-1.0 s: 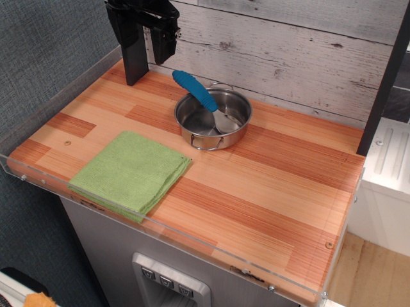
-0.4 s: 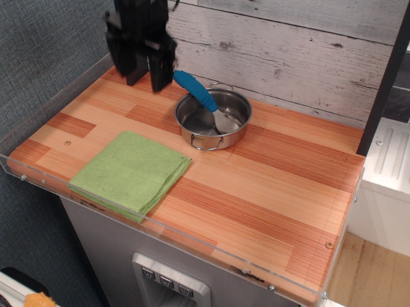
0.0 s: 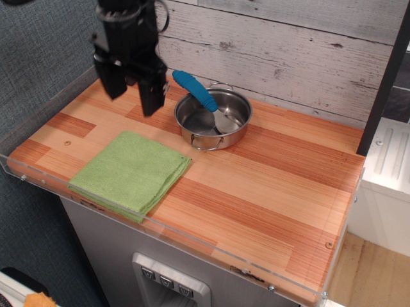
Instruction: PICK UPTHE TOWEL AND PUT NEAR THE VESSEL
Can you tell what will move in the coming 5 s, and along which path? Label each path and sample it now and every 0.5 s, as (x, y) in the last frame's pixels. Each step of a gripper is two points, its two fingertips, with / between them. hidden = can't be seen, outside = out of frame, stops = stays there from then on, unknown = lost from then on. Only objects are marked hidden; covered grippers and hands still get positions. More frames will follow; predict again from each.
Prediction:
green folded towel: (131, 174) (131, 174) (131, 174) (138, 178) (165, 191) (206, 196) (246, 202) (273, 199) (292, 201) (295, 203) (281, 203)
black robot gripper: (114, 98)/(148, 116) (112, 137)/(130, 148) (111, 165)/(116, 168) (124, 179)/(130, 182) (150, 194)/(156, 198) (190, 198)/(196, 201) (230, 201)/(236, 205) (256, 199)/(263, 202) (274, 201)/(281, 205) (277, 203)/(284, 206) (260, 186)/(291, 200)

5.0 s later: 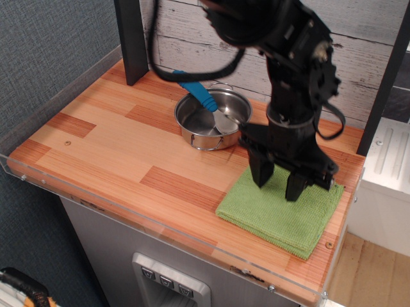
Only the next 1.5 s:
black robot gripper: (260, 186)/(291, 200) (224, 154)/(266, 171) (179, 117)/(224, 134) (165, 83)/(208, 96)

